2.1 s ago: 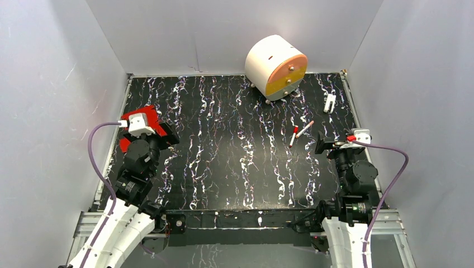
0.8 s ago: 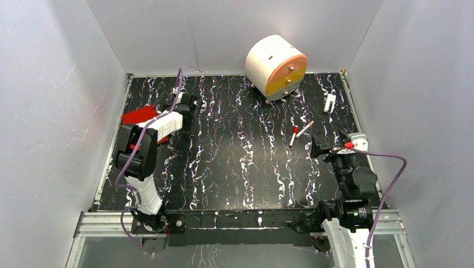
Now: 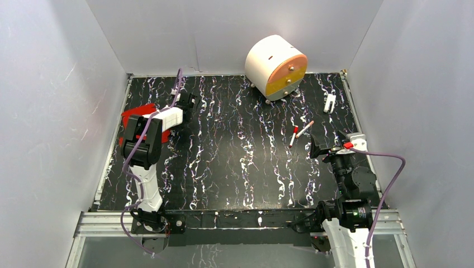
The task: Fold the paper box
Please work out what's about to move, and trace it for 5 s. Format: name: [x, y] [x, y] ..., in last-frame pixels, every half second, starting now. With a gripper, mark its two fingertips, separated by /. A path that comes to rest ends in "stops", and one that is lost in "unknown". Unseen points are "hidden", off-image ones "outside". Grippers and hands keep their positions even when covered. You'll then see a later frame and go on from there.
red paper box: [145, 125] [165, 126] [203, 136] [232, 149] [234, 151] [235, 152] [236, 152] [237, 153] [240, 150] [247, 142] [245, 146]
robot's left gripper: [167, 128]/[167, 128] [185, 131]/[185, 131] [223, 149]/[223, 149] [239, 164]/[244, 169] [220, 159]/[231, 164] [210, 158]/[220, 158] [212, 162]/[220, 161] [212, 161]/[220, 160] [202, 151]/[215, 147] [198, 155]/[211, 148] [206, 162]/[216, 153]
robot's right gripper: [312, 134]/[338, 130] [312, 134]/[337, 130] [311, 134]/[336, 130] [309, 134]/[333, 131] [295, 129]/[316, 126] [267, 135]/[280, 133] [248, 134]/[256, 132] [247, 137]/[248, 136] [253, 136]/[253, 136] [266, 136]/[266, 136] [256, 155]/[263, 160]

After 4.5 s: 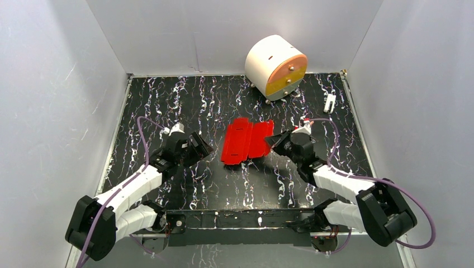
red paper box: [247, 141] [244, 146] [241, 151] [239, 155] [240, 156] [241, 163] [241, 166] [241, 166] [237, 168] stops
robot's left gripper: [200, 157]/[212, 149] [205, 164]/[216, 155] [203, 175]/[212, 165] [212, 175]/[216, 171] [214, 168]/[216, 167] [215, 155]/[218, 153] [204, 153]/[214, 149] [210, 161]/[217, 158] [214, 152]/[215, 152] [213, 154]/[214, 154] [206, 146]/[214, 144]
robot's right gripper: [266, 138]/[266, 138] [257, 156]/[265, 162] [262, 138]/[280, 140] [246, 137]/[259, 133] [249, 149]/[259, 145] [254, 171]/[264, 170] [256, 157]/[269, 155] [254, 149]/[263, 148] [257, 154]/[262, 154] [259, 150]/[267, 150] [254, 144]/[262, 144]

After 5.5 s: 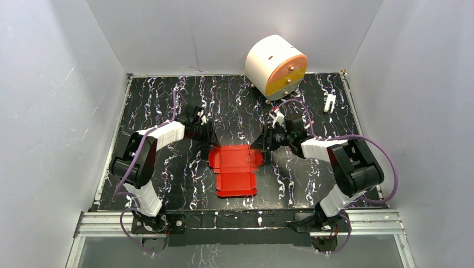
robot's left gripper: [212, 149]/[220, 147] [217, 150]/[219, 149] [216, 149]/[220, 147] [217, 147]/[220, 145] [219, 142]/[221, 141] [222, 144]/[224, 144] [222, 144]/[223, 145] [218, 144]/[223, 145] [204, 144]/[217, 143] [209, 154]/[218, 152] [214, 157]/[219, 155]
robot's right gripper: [250, 146]/[257, 146] [246, 153]/[251, 153] [245, 156]/[250, 155] [245, 156]/[250, 155] [243, 156]/[249, 155] [243, 155]/[248, 155] [242, 155]/[247, 154] [242, 153]/[249, 152] [249, 145]/[259, 144] [248, 144]/[257, 143] [251, 145]/[253, 145]

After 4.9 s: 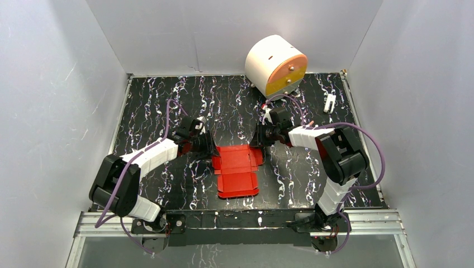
robot's left gripper: [213, 156]/[219, 155] [215, 157]/[220, 155] [215, 156]/[222, 154] [207, 159]/[218, 155] [210, 175]/[219, 170] [212, 175]/[221, 171] [215, 164]/[219, 163] [218, 149]/[219, 149] [210, 143]/[218, 141] [212, 158]/[222, 154] [219, 161]/[226, 157]
robot's right gripper: [250, 145]/[253, 145] [247, 140]/[249, 140] [241, 141]/[244, 140] [248, 145]/[256, 142] [264, 168]/[272, 165] [269, 167]/[277, 165] [279, 167]/[287, 165] [262, 154]/[277, 153] [248, 143]/[258, 140] [247, 151]/[256, 150] [247, 154]/[257, 154]

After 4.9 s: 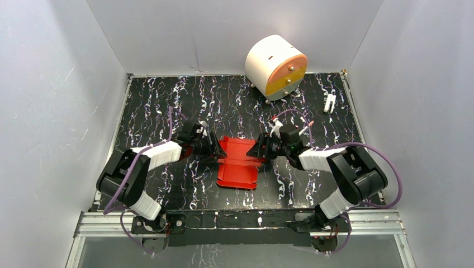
robot's left gripper: [217, 160]/[226, 156] [223, 158]/[227, 156] [233, 158]/[237, 158] [216, 151]/[223, 150] [215, 154]/[223, 152] [221, 154]/[222, 153] [217, 158]/[217, 158] stops
robot's right gripper: [247, 153]/[257, 154] [246, 154]/[255, 154] [245, 153]/[254, 154] [245, 151]/[255, 150] [253, 152]/[265, 152] [255, 161]/[265, 162] [256, 162]/[267, 163] [252, 158]/[261, 160] [252, 157]/[260, 158] [256, 154]/[265, 155] [249, 156]/[260, 156]

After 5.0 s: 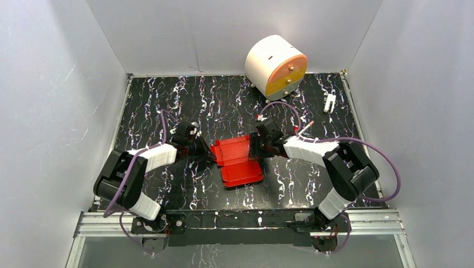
robot's left gripper: [216, 157]/[216, 157] [215, 157]/[215, 157] [215, 158]/[215, 158] [214, 158]/[214, 158] [212, 153]/[212, 153] [211, 148]/[211, 148] [211, 148]/[211, 148] [212, 148]/[212, 148] [211, 147]/[211, 147] [208, 149]/[209, 148] [199, 138]/[206, 136]
robot's right gripper: [249, 156]/[260, 156] [247, 157]/[257, 156] [240, 157]/[250, 156] [241, 154]/[254, 150] [249, 139]/[262, 133] [241, 135]/[249, 126] [237, 136]/[240, 128] [235, 140]/[237, 135] [235, 139]/[235, 139] [234, 137]/[234, 137] [236, 133]/[236, 133]

